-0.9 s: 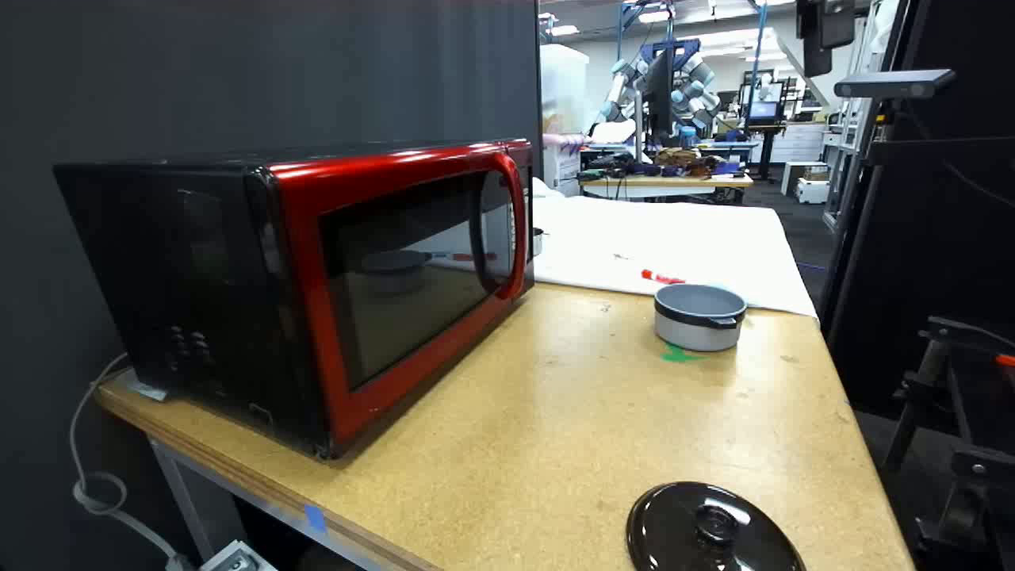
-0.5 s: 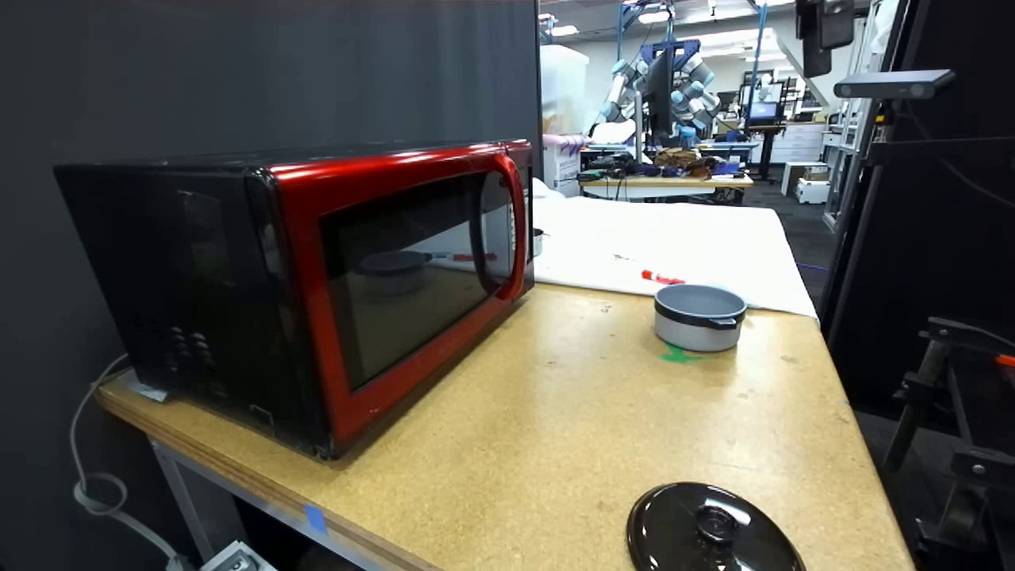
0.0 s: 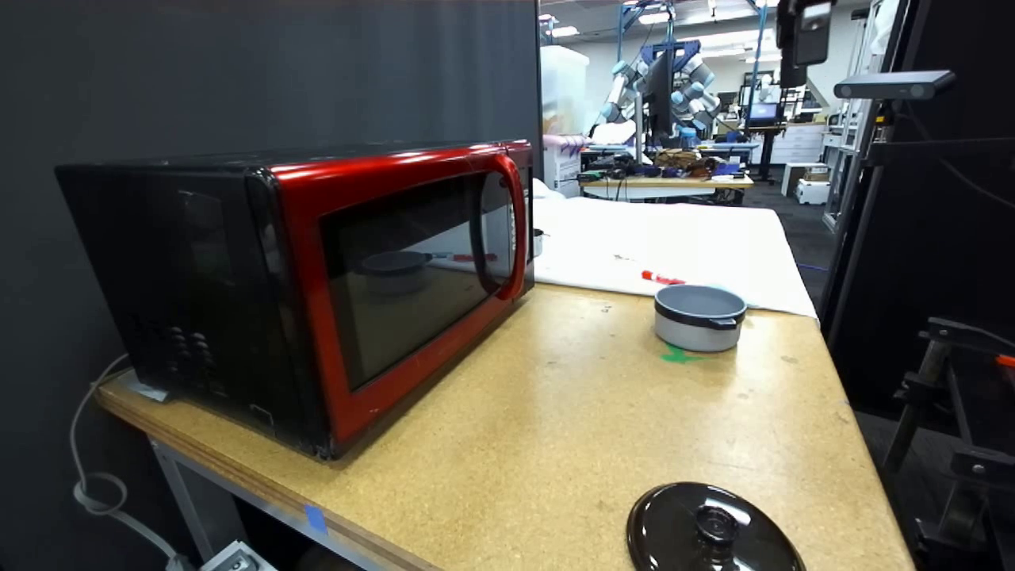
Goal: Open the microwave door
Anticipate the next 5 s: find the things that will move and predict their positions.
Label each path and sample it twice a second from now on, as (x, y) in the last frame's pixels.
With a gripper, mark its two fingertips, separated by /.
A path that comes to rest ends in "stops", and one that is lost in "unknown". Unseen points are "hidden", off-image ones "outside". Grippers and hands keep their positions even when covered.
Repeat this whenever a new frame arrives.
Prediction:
gripper: (790, 86)/(808, 67) (677, 123)/(658, 120) (646, 134)/(621, 137) (640, 129)/(619, 132) (589, 139)/(572, 143) (550, 169)/(531, 179) (524, 182)/(501, 192) (510, 199)/(496, 207) (509, 201)/(501, 204) (533, 202)/(523, 206) (574, 188)/(552, 196)

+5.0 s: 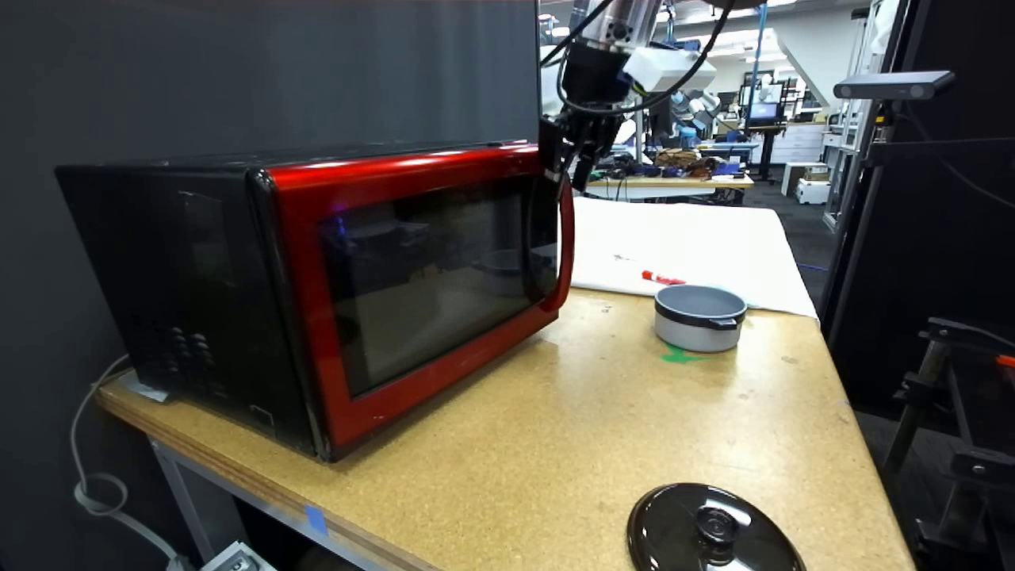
red microwave door: (430, 284) (430, 284) (430, 284) (430, 284) (430, 284) (430, 284) (430, 284) (452, 290) (506, 326) (563, 365) (584, 380)
gripper: (574, 188)/(552, 196) (615, 150)/(584, 155) (621, 68)/(589, 62) (546, 59)/(507, 50) (489, 113)/(455, 117) (492, 140)/(480, 143) (511, 176)/(511, 176) (557, 199)/(557, 199) (627, 207)/(627, 207) (661, 231)/(661, 232) (632, 172)/(632, 172)

